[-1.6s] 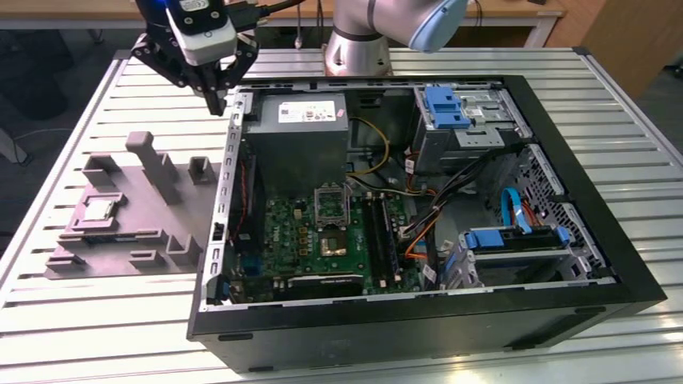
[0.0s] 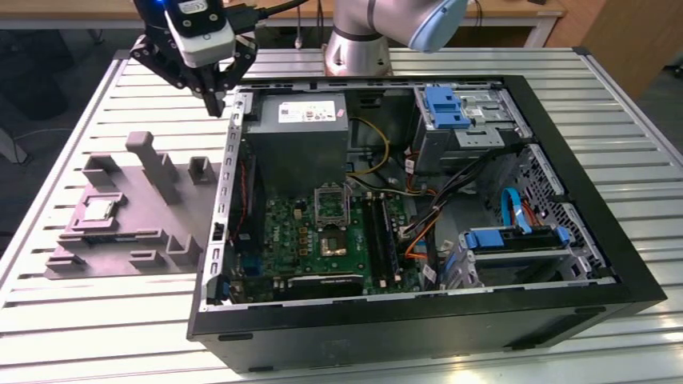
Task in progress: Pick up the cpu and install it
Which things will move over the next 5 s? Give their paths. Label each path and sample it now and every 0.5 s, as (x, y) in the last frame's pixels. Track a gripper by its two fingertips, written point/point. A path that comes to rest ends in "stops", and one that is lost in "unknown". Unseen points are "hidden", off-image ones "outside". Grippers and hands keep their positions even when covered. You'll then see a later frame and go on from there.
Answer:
gripper: (221, 117)/(220, 117) (220, 117)/(220, 117) (215, 117)/(214, 117) (211, 118)/(211, 118) (209, 118)/(208, 118) (206, 118)/(206, 118) (198, 119)/(198, 119) (196, 119)/(195, 119) (190, 119)/(189, 119) (187, 120)/(187, 120) (184, 120)/(184, 120)

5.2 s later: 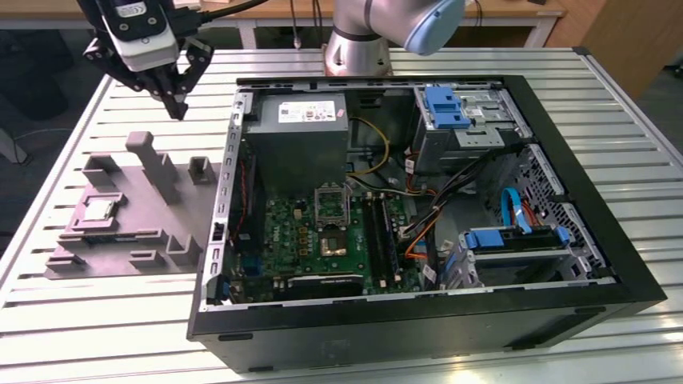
gripper: (184, 120)/(183, 120) (181, 120)/(181, 120) (179, 120)/(178, 120) (174, 121)/(174, 121) (168, 121)/(167, 121) (165, 121)/(165, 121) (163, 122)/(162, 122) (158, 122)/(158, 122) (153, 122)/(153, 122) (147, 123)/(146, 123) (144, 123)/(144, 123)

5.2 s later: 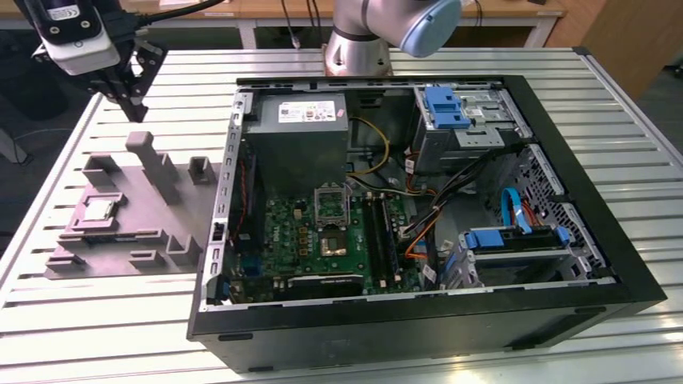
gripper: (143, 123)/(143, 123) (139, 123)/(138, 123) (133, 124)/(132, 124) (125, 125)/(124, 125) (122, 125)/(121, 125) (116, 125)/(116, 125) (114, 125)/(113, 125) (114, 125)/(113, 125) (110, 126)/(110, 126) stops

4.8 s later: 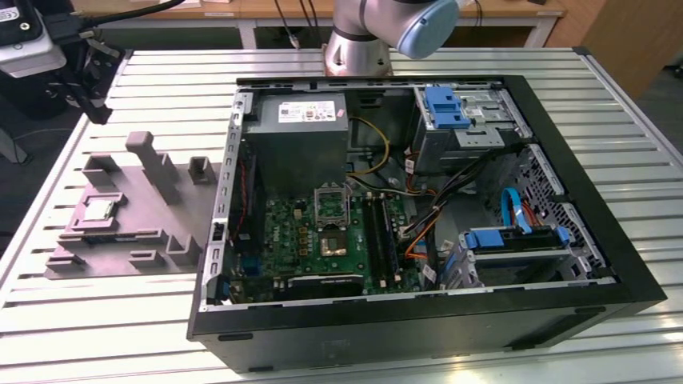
gripper: (108, 126)/(108, 126) (107, 126)/(107, 126) (106, 126)/(105, 126) (105, 126)/(104, 126) (104, 126)/(104, 126) (104, 126)/(103, 126) (102, 126)/(101, 126) (97, 126)/(96, 126) (89, 127)/(88, 127) (86, 127)/(85, 127) (83, 127)/(82, 127)

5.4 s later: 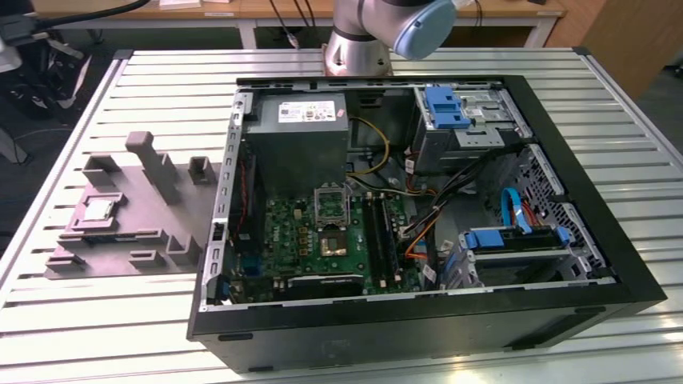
gripper: (79, 127)/(78, 127) (74, 127)/(74, 127) (72, 128)/(72, 128) (62, 128)/(61, 128) (61, 128)/(61, 128) (61, 128)/(61, 128) (68, 128)/(55, 128) (74, 128)/(48, 128) (74, 128)/(48, 128) (68, 128)/(41, 128) (66, 128)/(40, 129)

